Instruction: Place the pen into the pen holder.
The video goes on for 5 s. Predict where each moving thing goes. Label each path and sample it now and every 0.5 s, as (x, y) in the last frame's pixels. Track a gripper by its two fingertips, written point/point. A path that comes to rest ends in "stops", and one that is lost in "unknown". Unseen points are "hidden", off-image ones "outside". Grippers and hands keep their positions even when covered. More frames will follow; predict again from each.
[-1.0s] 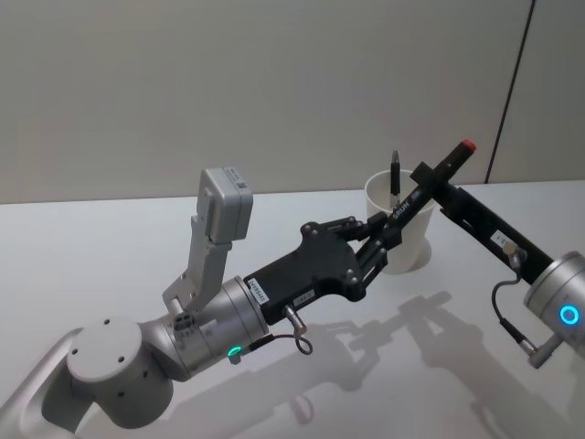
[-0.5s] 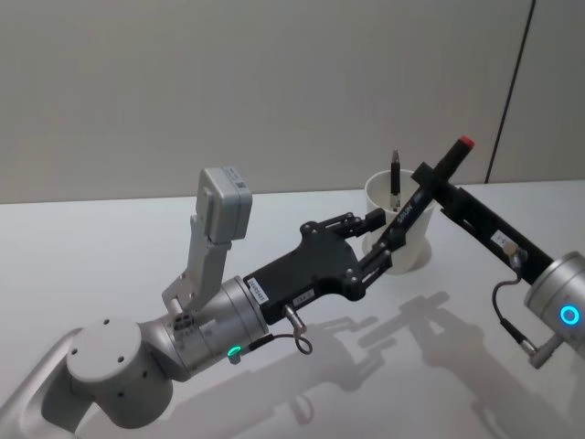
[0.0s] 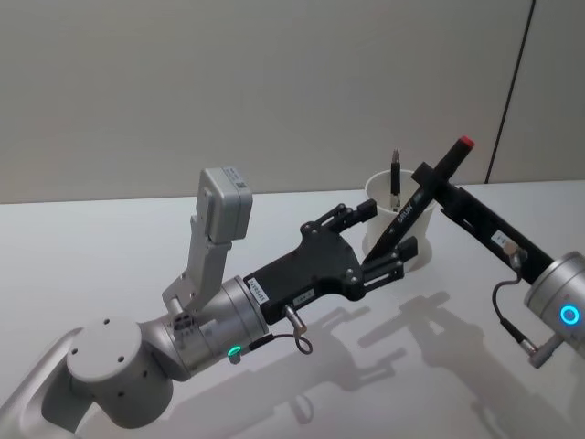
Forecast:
black marker with red ends: (418, 200) (435, 192) (452, 177) (455, 149) (438, 123) (419, 137) (409, 195) (400, 209) (392, 219) stops
left gripper: (375, 206)/(414, 241) (371, 203)/(416, 245) (368, 202)/(418, 247) (368, 202)/(418, 247) (368, 202)/(418, 247) (368, 202)/(418, 247) (368, 202)/(418, 247) (368, 202)/(418, 247) (368, 202)/(418, 247) (362, 199)/(412, 242) (327, 187)/(382, 224)
right gripper: (428, 182)/(418, 169) (441, 173)/(434, 159) (455, 158)/(449, 145) (454, 132)/(451, 120) (434, 105)/(441, 96) (412, 114)/(426, 109) (396, 127)/(424, 120) (392, 131)/(436, 120) (394, 134)/(451, 122) (409, 140)/(466, 128) (433, 175)/(495, 159)

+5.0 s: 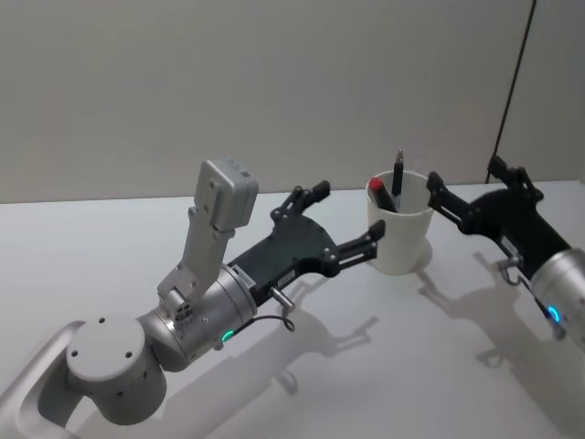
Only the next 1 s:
left gripper: (327, 187)/(382, 224) (287, 170)/(346, 203) (254, 155)/(316, 186)
right gripper: (433, 175)/(495, 159) (446, 194)/(509, 175) (451, 201)/(516, 182)

